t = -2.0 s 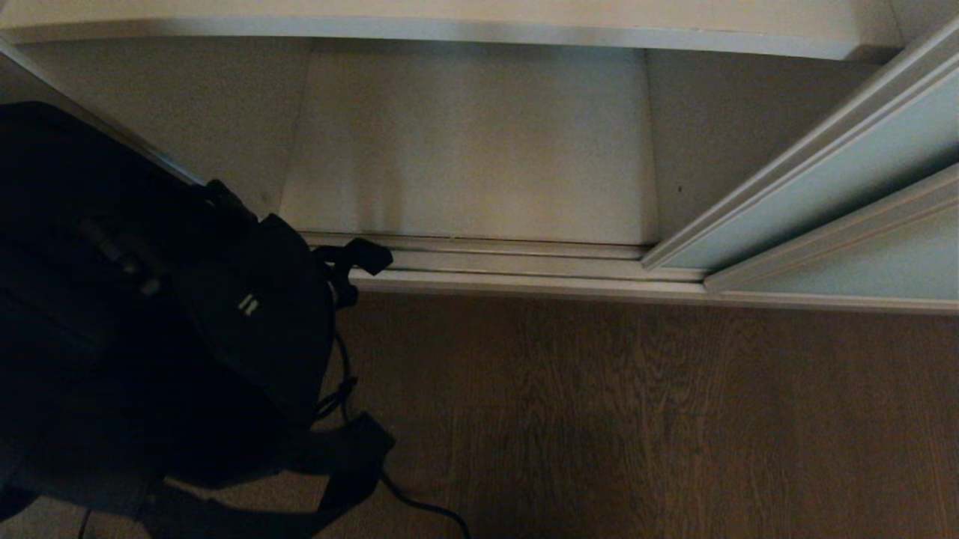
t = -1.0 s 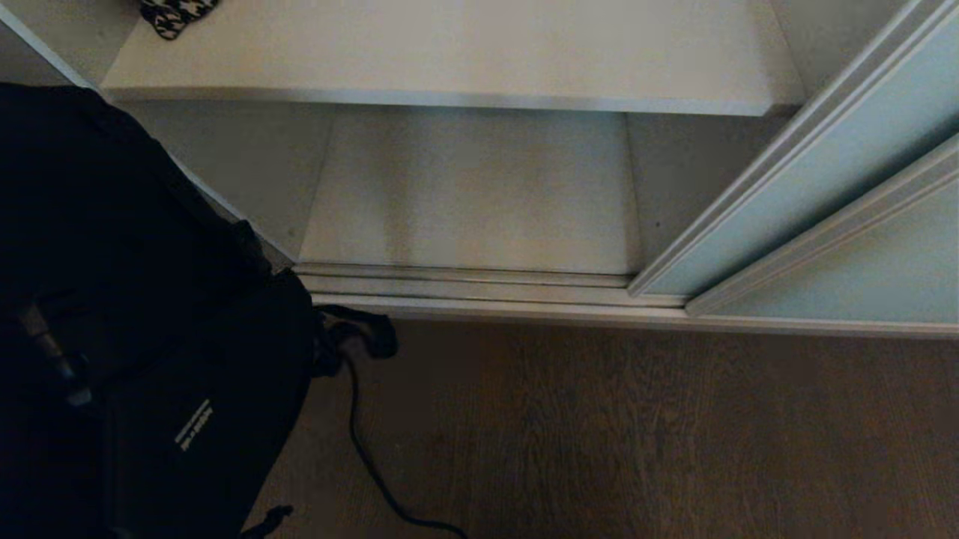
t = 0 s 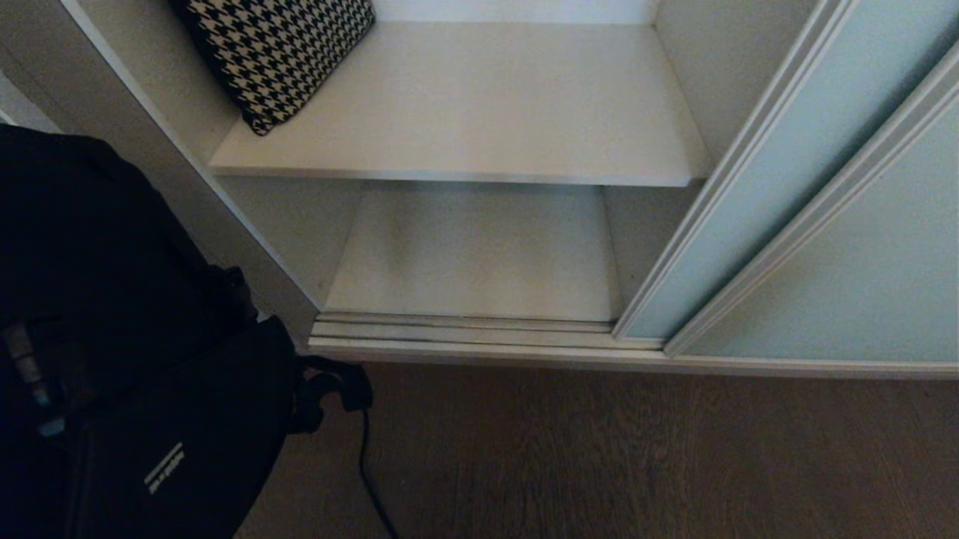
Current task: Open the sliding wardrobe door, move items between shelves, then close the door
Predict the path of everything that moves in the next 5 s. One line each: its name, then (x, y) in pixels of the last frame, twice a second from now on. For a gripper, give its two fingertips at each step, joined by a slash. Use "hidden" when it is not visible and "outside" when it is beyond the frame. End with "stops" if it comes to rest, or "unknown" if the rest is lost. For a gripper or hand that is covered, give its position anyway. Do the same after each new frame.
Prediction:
black backpack: (114, 356) (114, 366) (113, 371) (111, 371) (111, 371) (116, 374) (125, 332) (164, 234) (250, 150) (330, 89) (374, 81)
frosted glass sliding wardrobe door: (860, 252) (858, 248) (857, 246) (859, 265) (864, 322) (869, 399) stops

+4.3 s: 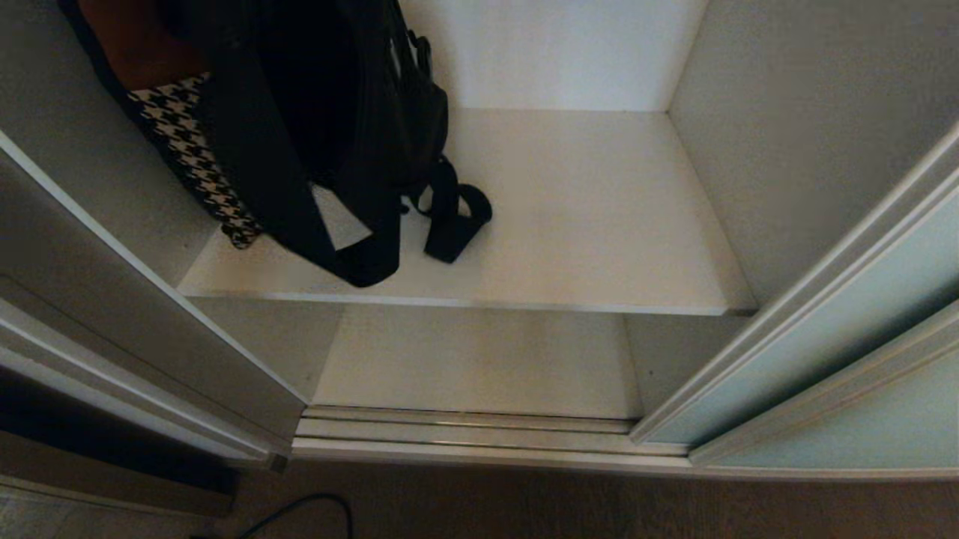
black backpack: (312, 94) (368, 79) (380, 88) (389, 100) (388, 106) (380, 107) (375, 108) stops
left gripper: outside outside outside (352, 18)/(349, 7) (339, 31)/(312, 11) (314, 56)/(242, 18) (253, 74)/(171, 33) (159, 88)/(97, 57) (66, 101)/(24, 81) outside outside

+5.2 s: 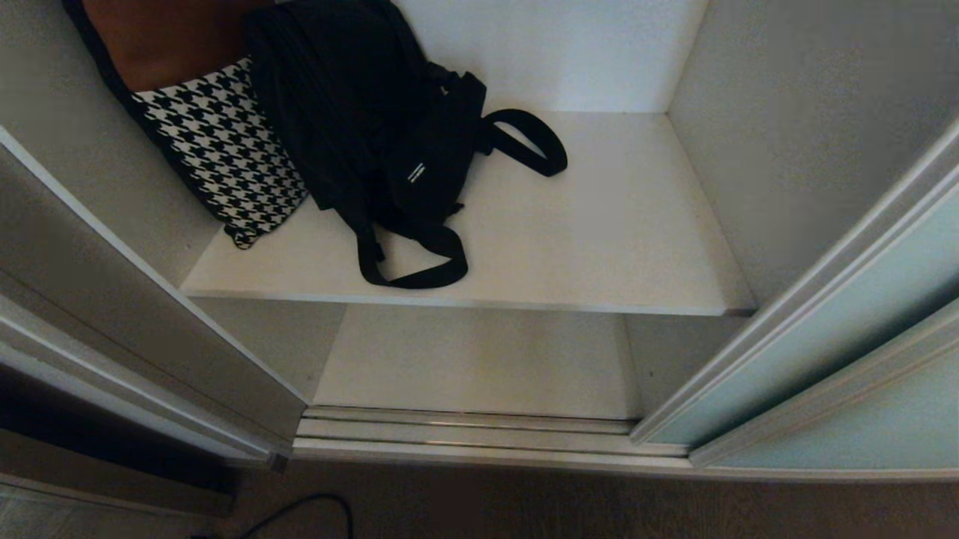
black backpack: (369, 109) (369, 109) (369, 109) (373, 101) (384, 84) (391, 71) stops
frosted glass sliding wardrobe door: (869, 404) (869, 404) (869, 404) (868, 384) (865, 323) (861, 275) (860, 264) stops

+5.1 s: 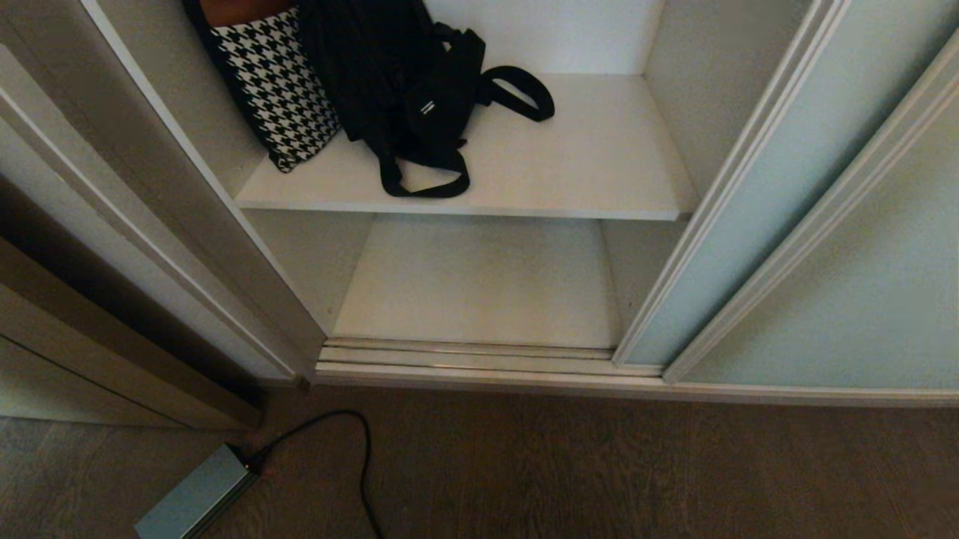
frosted glass sliding wardrobe door: (860, 264) (860, 264) (860, 264) (860, 264) (860, 264) (860, 264) (860, 263) (859, 263) (859, 262) (854, 256) (844, 243)
right gripper: outside outside outside outside outside (935, 175)/(934, 183) (914, 178)/(911, 186) (899, 179)/(895, 188) (884, 181)/(880, 189) (861, 175)/(856, 184) (828, 163)/(823, 172)

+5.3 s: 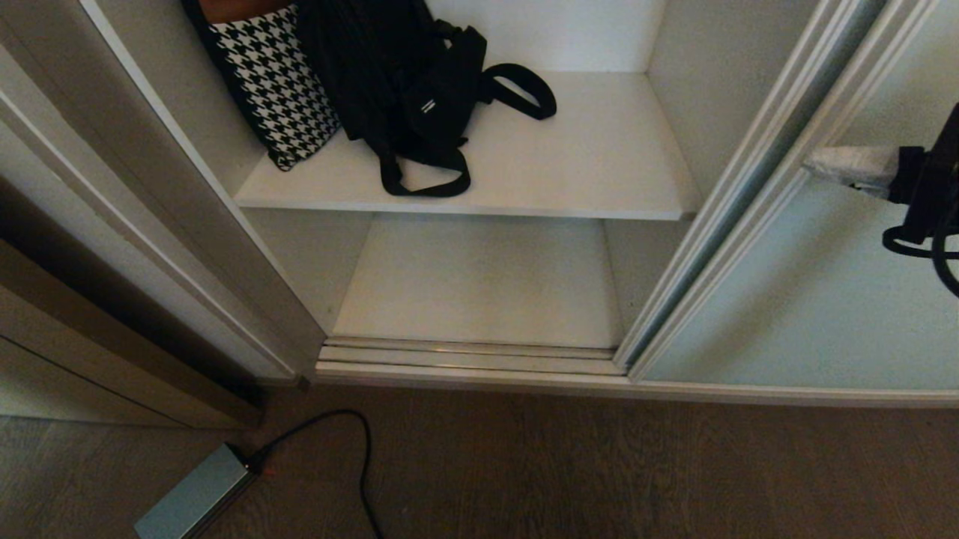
frosted glass sliding wardrobe door: (839, 237) (832, 229) (829, 227) (827, 225) (824, 224) (821, 222) (801, 214) (773, 204) (744, 193) (710, 186) (692, 184)
right gripper: (811, 156)/(805, 165) (855, 136)/(847, 146) (831, 150)/(826, 158) (809, 159)/(806, 167) (790, 163)/(787, 170) (772, 166)/(769, 174) (748, 163)/(745, 171) (721, 155)/(717, 164) (729, 152)/(724, 163) (881, 172)/(875, 184) outside

